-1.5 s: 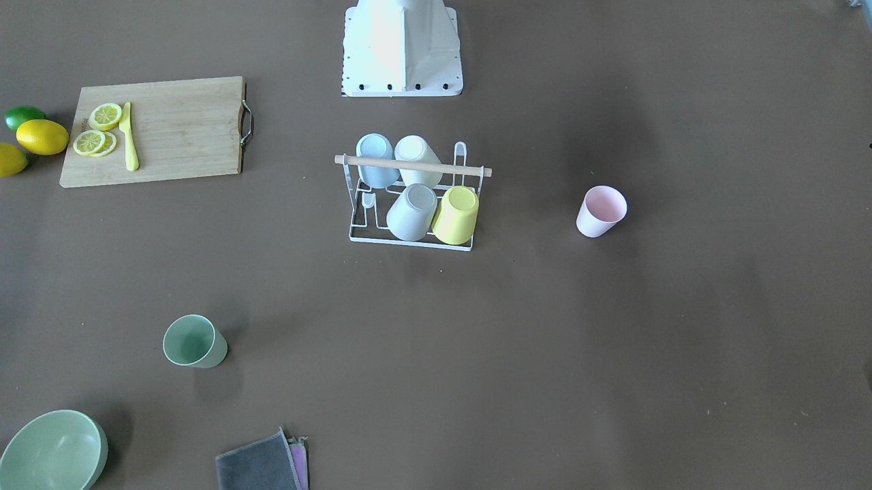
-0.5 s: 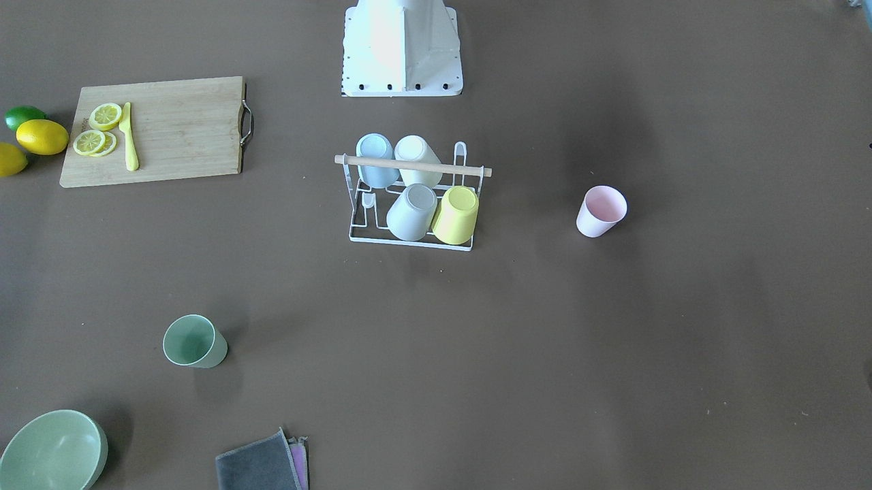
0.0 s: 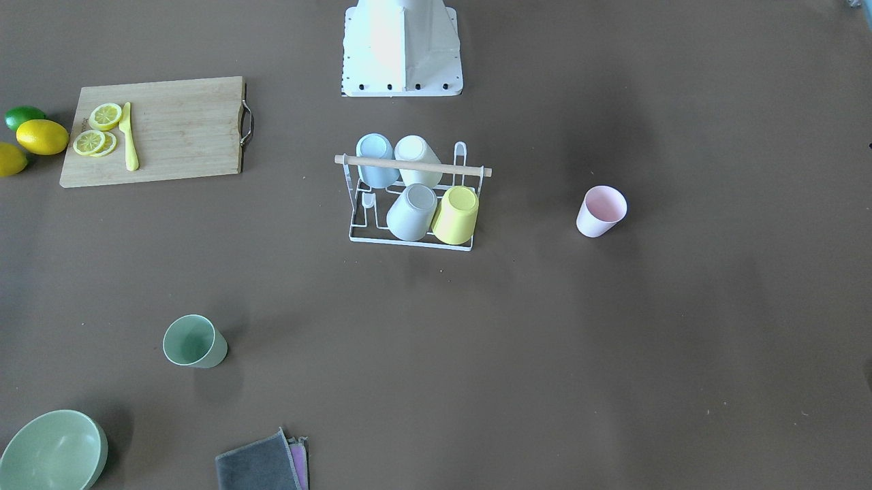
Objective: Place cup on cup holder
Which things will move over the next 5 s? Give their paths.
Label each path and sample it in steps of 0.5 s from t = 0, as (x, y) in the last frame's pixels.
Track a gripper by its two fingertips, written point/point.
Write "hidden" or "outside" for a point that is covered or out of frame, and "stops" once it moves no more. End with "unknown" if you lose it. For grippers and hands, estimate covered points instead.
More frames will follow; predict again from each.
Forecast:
robot's left gripper: outside outside outside outside outside/(871, 153) outside/(854, 175) (870, 200)/(814, 203) (778, 230)/(722, 235) (762, 216)/(703, 224) (725, 198)/(668, 205) (696, 204)/(643, 195)
robot's right gripper: outside outside outside outside outside outside outside outside (3, 225)/outside (84, 239)/(19, 259) (116, 287)/(49, 307)

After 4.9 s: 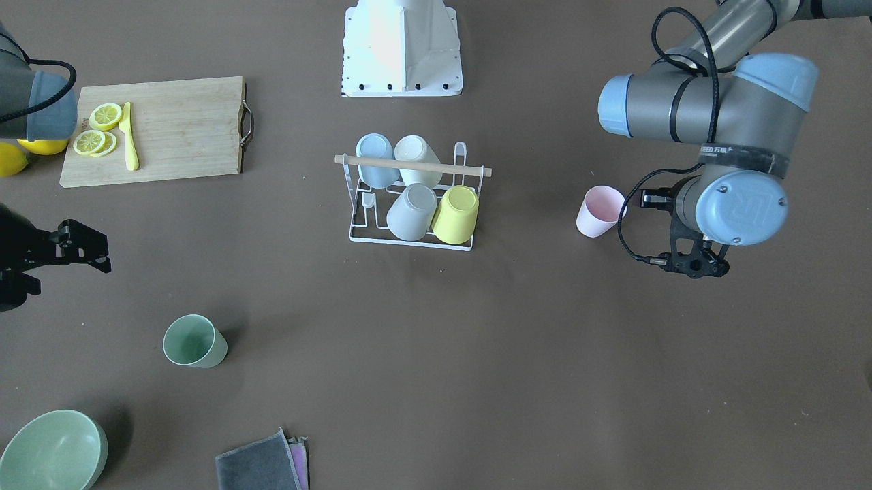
pink cup: (601, 211) hidden hidden hidden hidden hidden hidden hidden (609, 197) (587, 169) (562, 136)
robot's left gripper: (702, 202)/(647, 196) (668, 216)/(618, 201) (632, 223)/(586, 208) (617, 227)/(572, 213) (615, 225)/(571, 210) (622, 215)/(580, 200) (628, 210)/(593, 198) (635, 221)/(602, 206) (630, 204)/(602, 182) (625, 183)/(598, 158) (600, 153)/(575, 124)
robot's right gripper: (110, 273)/(44, 294) (142, 337)/(74, 356) (197, 374)/(130, 394) (216, 389)/(149, 407) (232, 373)/(170, 391) (234, 363)/(176, 383) (234, 352)/(177, 370) (236, 345)/(181, 363) (226, 342)/(172, 365) (228, 340)/(174, 364) (238, 335)/(186, 359)

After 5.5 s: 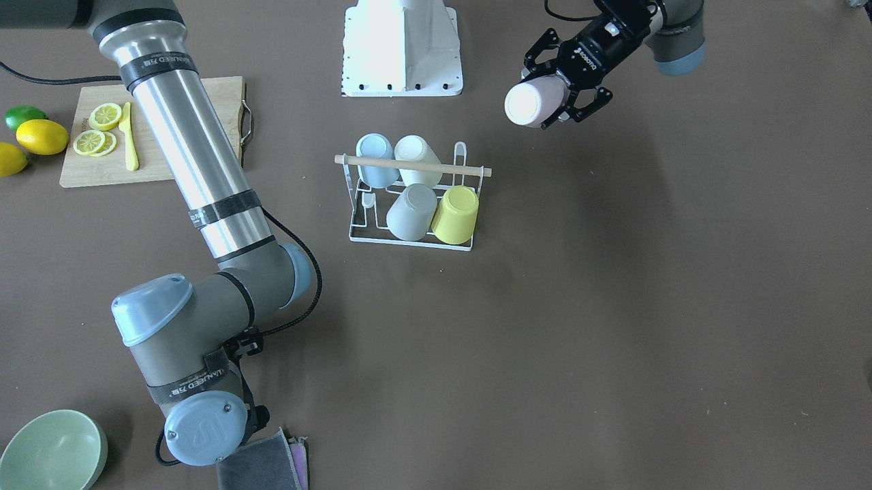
pink cup: (535, 101) (498, 105) (474, 112) (472, 124) (466, 132) (465, 135) (465, 139) (463, 152) stops
mint green cup: hidden hidden hidden hidden hidden hidden (193, 359) (191, 363) (213, 363) (268, 330) (337, 278)
robot's left gripper: (527, 125)/(498, 96) (485, 131)/(454, 106) (481, 139)/(449, 114) (481, 149)/(449, 125) (475, 157)/(443, 133) (475, 162)/(444, 139) (474, 164)/(442, 141) (482, 165)/(440, 134) (501, 155)/(456, 123) (565, 165)/(517, 133) (715, 209)/(660, 189)
robot's right gripper: (238, 333)/(186, 357) (232, 328)/(180, 353) (223, 326)/(172, 353) (216, 327)/(178, 350) (207, 332)/(166, 357) (219, 346)/(176, 377) (219, 350)/(171, 388) (214, 335)/(165, 381) (257, 341)/(209, 390) (315, 306)/(274, 358) (383, 233)/(357, 284)

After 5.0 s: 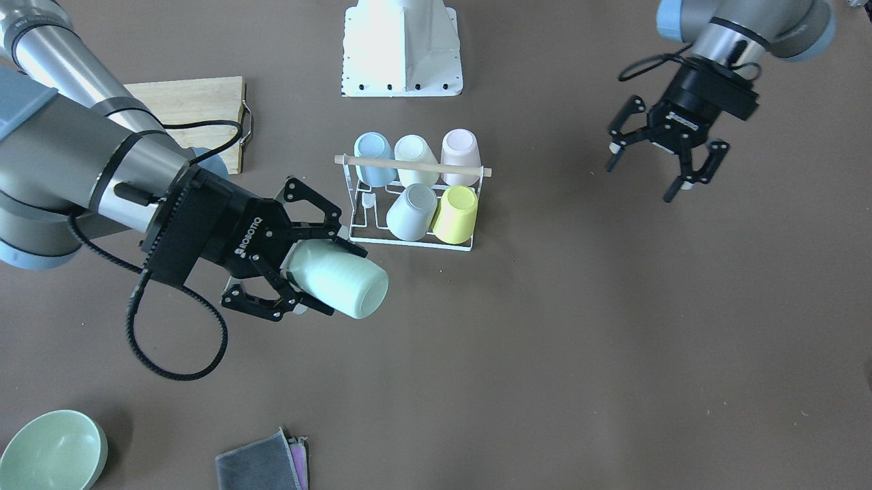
mint green cup: (338, 278) (360, 240) (381, 202) (389, 186) (384, 186) (380, 185) (377, 186) (374, 186) (371, 186) (369, 189) (366, 201)
robot's left gripper: (717, 209)/(662, 190) (829, 217)/(778, 222) outside/(847, 210) outside outside outside outside stops
robot's right gripper: (383, 233)/(357, 284) (387, 185)/(368, 232) (411, 171)/(391, 212) (408, 172)/(388, 212) (403, 172)/(385, 212) (398, 173)/(380, 212) (394, 174)/(377, 213) (391, 172)/(374, 212) (389, 171)/(372, 211) (388, 170)/(372, 210) (384, 159)/(362, 213)

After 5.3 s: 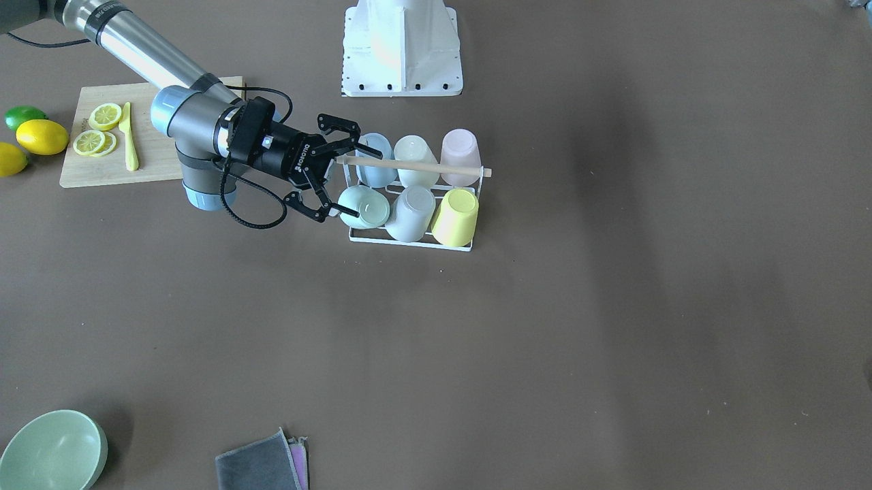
robot's right gripper: (383, 160)/(360, 214) (365, 181)/(337, 237) (351, 237)/(307, 290) (304, 256)/(251, 299) (213, 227)/(148, 251) (66, 203)/outside outside outside outside stops

